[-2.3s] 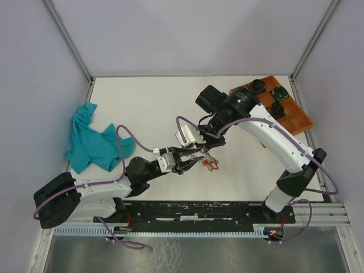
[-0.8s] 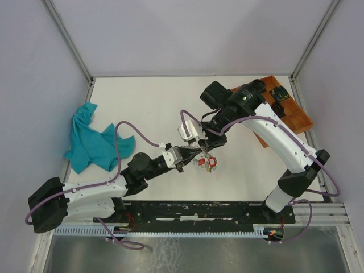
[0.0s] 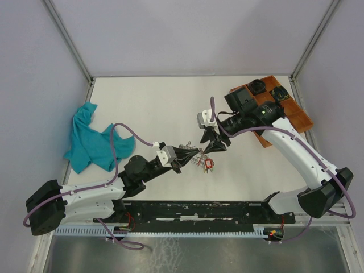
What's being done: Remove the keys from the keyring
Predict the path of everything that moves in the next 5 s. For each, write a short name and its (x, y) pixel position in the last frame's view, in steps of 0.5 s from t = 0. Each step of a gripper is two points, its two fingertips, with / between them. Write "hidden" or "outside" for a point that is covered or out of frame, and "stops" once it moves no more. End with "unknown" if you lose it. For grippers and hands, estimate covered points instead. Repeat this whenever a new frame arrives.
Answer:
large keyring with tagged keys: (198, 158) (198, 158) (198, 158) (197, 157) (198, 157) (200, 157) (203, 159) (206, 158) (207, 157) (206, 158) (201, 159)
key with red tag: (202, 156) (202, 156) (201, 156) (201, 156) (202, 156) (205, 156) (209, 156) (210, 156) (209, 155) (207, 156) (204, 154)
robot's left gripper: (199, 150)/(199, 150) (199, 150)/(199, 150) (199, 150)/(199, 150) (198, 149)/(198, 149) (198, 148)/(198, 148) (192, 144)/(197, 153) (202, 149)/(204, 154) (206, 148)/(207, 151) (208, 149)/(208, 149) (204, 151)/(204, 151) (202, 151)/(202, 151)
robot's right gripper: (204, 152)/(201, 143) (202, 150)/(200, 144) (202, 149)/(201, 148) (202, 152)/(201, 148) (200, 149)/(200, 149) (206, 150)/(206, 150) (208, 150)/(208, 150) (208, 150)/(208, 150) (209, 150)/(209, 150) (209, 153)/(207, 148) (207, 152)/(205, 145)

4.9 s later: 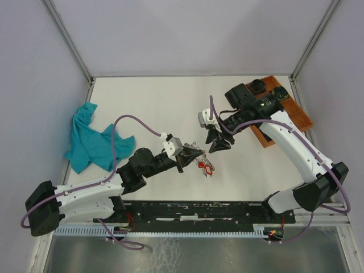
large keyring with tagged keys: (201, 159) (201, 158) (201, 159) (199, 159) (198, 159) (195, 158) (176, 140) (163, 125) (156, 124) (150, 124) (148, 127)
key with red tag: (204, 155) (204, 154) (204, 154) (202, 154) (203, 154) (208, 150) (220, 127) (217, 114) stops
robot's left gripper: (202, 151)/(202, 151) (202, 150)/(202, 150) (201, 149)/(201, 149) (200, 149)/(200, 149) (200, 149)/(200, 149) (196, 145)/(196, 145) (175, 127)/(175, 127) (159, 112)/(159, 112) (155, 104)/(155, 104) (144, 106)/(144, 105) (131, 93)/(143, 85)
robot's right gripper: (209, 152)/(206, 144) (205, 150)/(204, 147) (205, 150)/(205, 150) (203, 151)/(203, 151) (203, 153)/(203, 153) (210, 144)/(210, 144) (222, 124)/(222, 124) (220, 108)/(220, 108) (218, 102)/(225, 97) (216, 119)/(222, 111) (229, 122)/(242, 107)

